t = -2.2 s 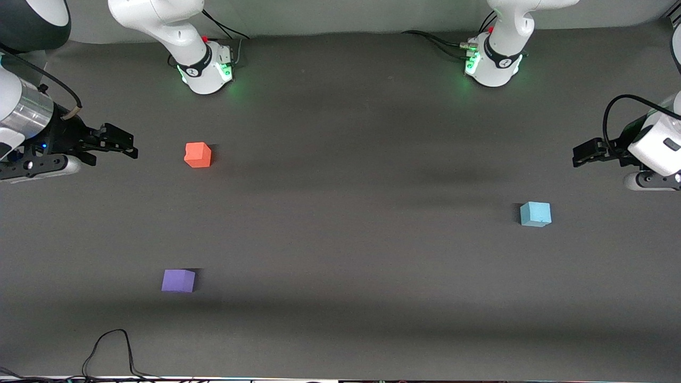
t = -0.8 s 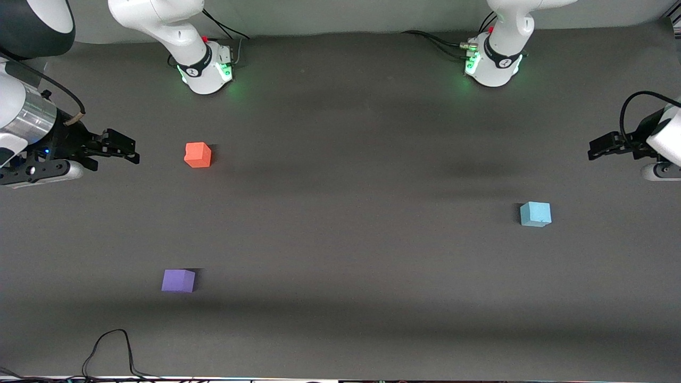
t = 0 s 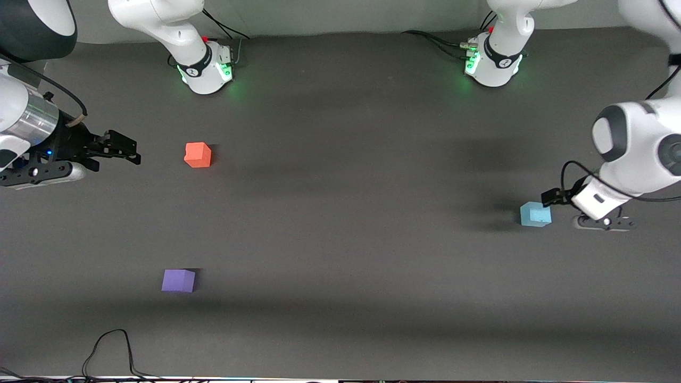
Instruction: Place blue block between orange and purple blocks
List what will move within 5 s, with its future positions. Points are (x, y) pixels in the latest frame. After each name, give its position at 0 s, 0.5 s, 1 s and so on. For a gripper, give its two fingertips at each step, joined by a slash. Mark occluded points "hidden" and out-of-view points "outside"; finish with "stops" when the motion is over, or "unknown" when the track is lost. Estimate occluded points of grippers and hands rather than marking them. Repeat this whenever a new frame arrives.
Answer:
light blue block: (535, 214) (535, 214) (536, 214) (546, 215) (557, 210) (453, 196) (349, 182) (328, 184) (316, 187) stops
robot's left gripper: (546, 204)/(579, 205) (527, 214)/(557, 216) (523, 211)/(550, 213) (529, 212)/(547, 213) (575, 205)/(598, 205) (464, 196)/(488, 192) (334, 178)/(354, 174) (303, 181)/(320, 179) (307, 184)/(323, 182) (304, 192)/(333, 187) (366, 202)/(401, 192)
robot's right gripper: (100, 167)/(138, 161) (101, 167)/(139, 161) (96, 166)/(134, 159) (96, 165)/(135, 158) (95, 166)/(134, 159) (98, 168)/(137, 161) (91, 168)/(130, 161) (86, 169)/(126, 162) (81, 175)/(122, 168) (87, 183)/(127, 177) (102, 183)/(141, 176)

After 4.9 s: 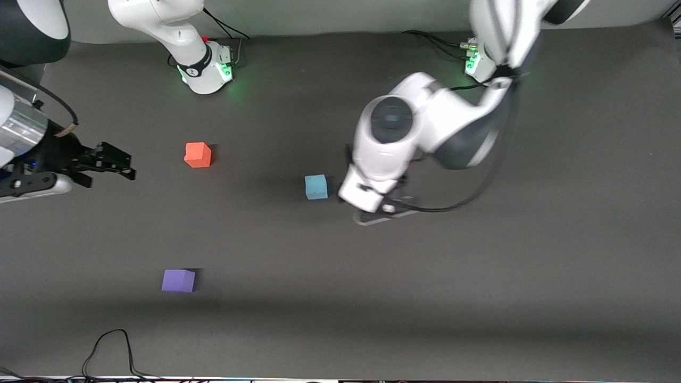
light blue block: (316, 187) (316, 187) (316, 187) (316, 187) (316, 187) (316, 187) (316, 187) (316, 188) (315, 188) (311, 195) (297, 185)
robot's left gripper: (349, 200)/(384, 191) (500, 191)/(539, 182) (551, 184)/(590, 178) (576, 178)/(617, 173) (577, 168)/(620, 164) (578, 163)/(621, 160) stops
robot's right gripper: (93, 183)/(132, 176) (178, 161)/(215, 157) (248, 153)/(286, 156) (274, 174)/(310, 177) (296, 174)/(328, 173) (298, 183)/(327, 180) (305, 180)/(332, 176) (298, 189)/(324, 185) (300, 192)/(323, 189) (300, 199)/(318, 198) (292, 191)/(312, 191)

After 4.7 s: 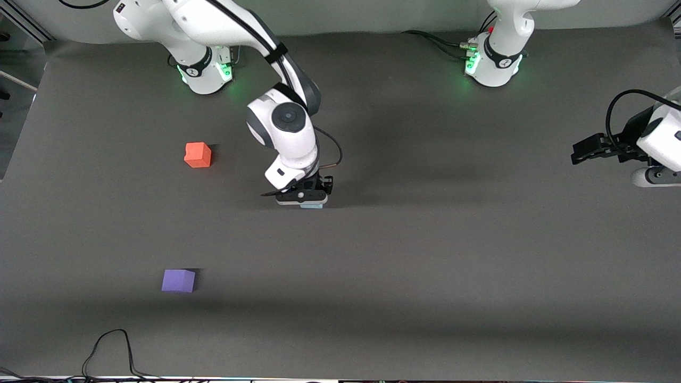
light blue block: (312, 196) (283, 179) (193, 174) (121, 171) (140, 190) (170, 215) (181, 224) (187, 224) stops
robot's right gripper: (300, 199)/(319, 198) (274, 183)/(296, 182) (197, 180)/(221, 178) (105, 172)/(128, 169) (132, 195)/(153, 193) (161, 219)/(180, 218) (173, 229)/(191, 227) (178, 227)/(195, 226) (179, 224)/(199, 223) (180, 221)/(206, 219) (141, 221)/(169, 216)

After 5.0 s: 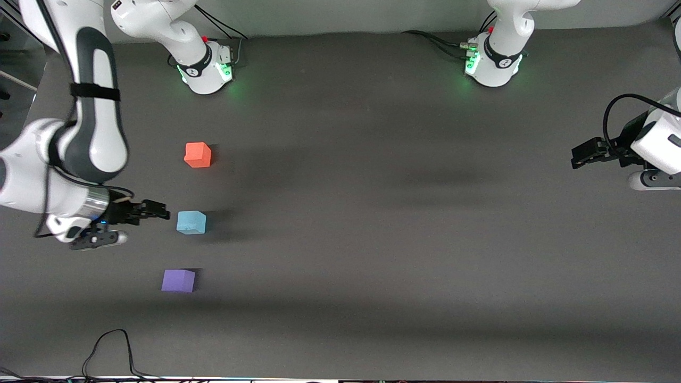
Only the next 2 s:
robot's right gripper: (141, 221)/(169, 216) (107, 212)/(142, 204) (101, 193)/(141, 186) (99, 184)/(138, 178) (101, 172)/(139, 168)

